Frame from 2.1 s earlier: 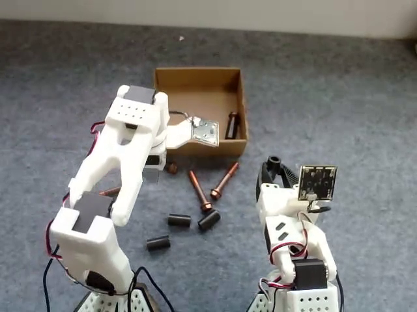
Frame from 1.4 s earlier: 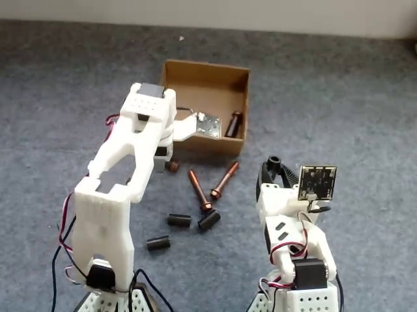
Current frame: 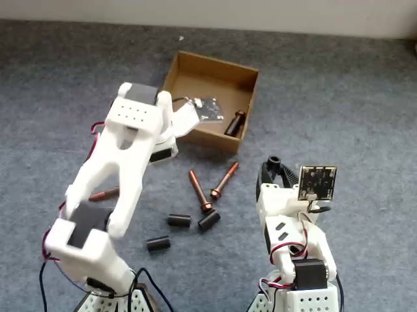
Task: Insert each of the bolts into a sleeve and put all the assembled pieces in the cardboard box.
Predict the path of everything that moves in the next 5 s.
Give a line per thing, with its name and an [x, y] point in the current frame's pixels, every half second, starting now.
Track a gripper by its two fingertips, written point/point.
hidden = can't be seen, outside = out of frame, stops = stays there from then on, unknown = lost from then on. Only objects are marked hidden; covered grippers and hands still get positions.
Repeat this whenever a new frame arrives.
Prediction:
copper bolt: hidden hidden [158, 144] [186, 159] [184, 158] [179, 159] [178, 162] [184, 167] [199, 169] [214, 171] [225, 165]
black sleeve: [274, 165] [259, 168] [217, 192] [202, 184] [196, 188] [191, 191] [190, 189] [190, 189] [203, 184] [216, 179] [226, 167]
left gripper: [154, 150]/[156, 156] [139, 148]/[146, 152] [152, 140]/[164, 143] [182, 155]/[195, 157] [179, 153]/[193, 155] [171, 153]/[187, 153] [170, 155]/[185, 156] [177, 161]/[191, 162] [155, 164]/[173, 165] [134, 168]/[156, 167] [117, 170]/[141, 169]
right gripper: [265, 163]/[281, 164] [251, 167]/[267, 167] [209, 194]/[223, 188] [195, 191]/[210, 179] [190, 198]/[203, 182] [184, 201]/[197, 185] [184, 198]/[197, 182] [184, 198]/[197, 182] [197, 190]/[210, 178] [209, 182]/[224, 173] [218, 167]/[233, 162]

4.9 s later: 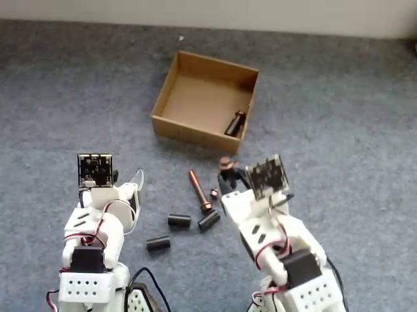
copper bolt: [226, 172] [221, 135] [216, 98] [218, 114] [218, 117] [218, 117] [218, 117] hidden hidden [218, 117] [218, 117]
black sleeve: [227, 175] [222, 138] [216, 101] [218, 116] [218, 119] [218, 119] [218, 119] hidden hidden [218, 119] [218, 119]
left gripper: [117, 170]/[141, 168] [116, 171]/[141, 169] [116, 172]/[140, 170] [105, 172]/[131, 170] [77, 172]/[102, 166] [70, 172]/[95, 164] [70, 172]/[95, 164] [73, 170]/[98, 164] [83, 164]/[108, 160] [112, 159]/[132, 167] [144, 166]/[152, 189]
right gripper: [220, 175]/[235, 170] [214, 138]/[229, 134] [208, 101]/[223, 97] [214, 119]/[232, 113] [190, 184]/[205, 173] [179, 214]/[192, 199] [175, 227]/[184, 213] [196, 203]/[206, 195] [233, 177]/[247, 173] [273, 182]/[288, 181] [289, 183]/[304, 184]

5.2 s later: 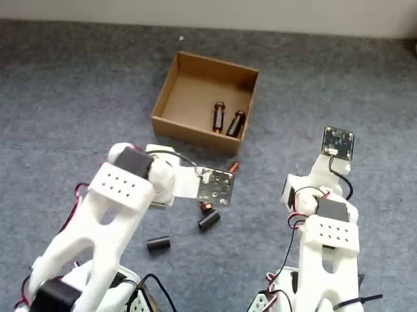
copper bolt: [200, 191] [200, 191] [200, 191] [202, 190] [203, 189] hidden hidden [171, 142] [172, 148] [173, 154] [175, 160]
black sleeve: hidden hidden hidden hidden hidden [293, 168] [278, 157] [242, 161] [226, 168] [209, 175] [195, 182]
left gripper: [158, 170]/[159, 198] [183, 174]/[178, 200] [204, 179]/[195, 203] [208, 187]/[200, 202] [206, 190]/[202, 196] [194, 176]/[194, 183] [174, 152]/[181, 158] [164, 138]/[177, 139] [161, 143]/[175, 142] [158, 148]/[174, 146] [158, 153]/[174, 150]
right gripper: [294, 183]/[309, 185] [294, 183]/[309, 185] [294, 183]/[309, 185] [294, 183]/[309, 185] [292, 180]/[308, 183] [284, 166]/[301, 169] [268, 154]/[286, 157] [232, 160]/[250, 159] [215, 168]/[232, 164] [198, 176]/[215, 168] [185, 183]/[201, 172]

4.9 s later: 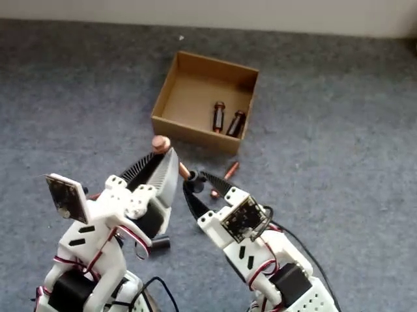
copper bolt: [218, 117] [218, 117] [218, 117] [218, 117] [218, 117] [218, 117] [218, 117] [218, 117] [206, 116] [187, 116] [183, 116]
black sleeve: [218, 119] [218, 119] [218, 119] [218, 119] [218, 119] [218, 119] [218, 119] [218, 119] [205, 117] [187, 118] [183, 118]
copper bolt: [173, 159] [179, 164] [185, 170] [194, 177] [225, 178] [234, 171] [229, 118] [231, 96] [227, 114] stops
black sleeve: [195, 181] [195, 182] [195, 183] [197, 182] [225, 181] [234, 174] [229, 122] [230, 100] [226, 122] stops
left gripper: [156, 152]/[173, 148] [165, 158]/[181, 156] [174, 165]/[189, 163] [181, 178]/[196, 179] [140, 176]/[160, 176] [121, 175]/[131, 177] [119, 175]/[125, 177] stops
right gripper: [184, 183]/[201, 172] [185, 184]/[200, 172] [185, 185]/[200, 172] [190, 185]/[204, 170] [216, 180]/[234, 172] [226, 172]/[243, 168] [221, 120]/[237, 117] [222, 98]/[239, 94] [225, 113]/[246, 108] [220, 169]/[240, 165] [205, 212]/[223, 204]

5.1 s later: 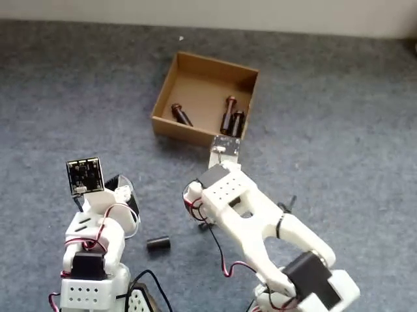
left gripper: [119, 174]/[124, 175] [119, 174]/[124, 175] [119, 174]/[124, 175] [115, 176]/[121, 177] [105, 180]/[113, 182] [103, 181]/[113, 189] [104, 180]/[115, 198] [107, 179]/[119, 201] [114, 180]/[121, 194] [110, 169]/[115, 176] [109, 149]/[116, 155]
right gripper: [201, 220]/[220, 211] [201, 219]/[216, 211] [202, 218]/[216, 212] [209, 212]/[223, 207] [224, 203]/[238, 200] [227, 202]/[241, 199] [227, 203]/[242, 200] [227, 203]/[242, 200] [227, 203]/[242, 200] [227, 203]/[242, 200] [226, 195]/[241, 193]

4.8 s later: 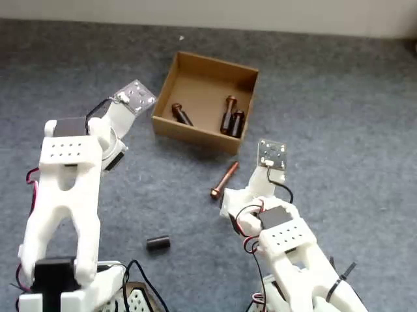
copper bolt: hidden hidden hidden hidden [175, 152] [175, 160] [175, 161] [180, 160] [186, 166] [201, 171] [217, 178]
black sleeve: hidden [233, 183] [216, 182] [199, 180] [189, 180] [189, 181] [190, 181] [191, 181] [194, 181] [203, 177] [217, 181]
left gripper: [102, 150]/[108, 156] [120, 148]/[129, 153] [135, 146]/[147, 148] [149, 143]/[165, 143] [160, 142]/[178, 140] [160, 150]/[178, 148] [161, 149]/[179, 148] [167, 149]/[184, 147] [167, 159]/[186, 159] [150, 174]/[179, 178] [124, 177]/[143, 180]
right gripper: [227, 203]/[242, 200] [224, 183]/[240, 183] [207, 184]/[223, 179] [190, 185]/[206, 174] [179, 187]/[195, 171] [180, 187]/[195, 171] [180, 188]/[195, 171] [183, 190]/[196, 171] [186, 190]/[198, 170] [194, 176]/[210, 165] [208, 177]/[225, 171]

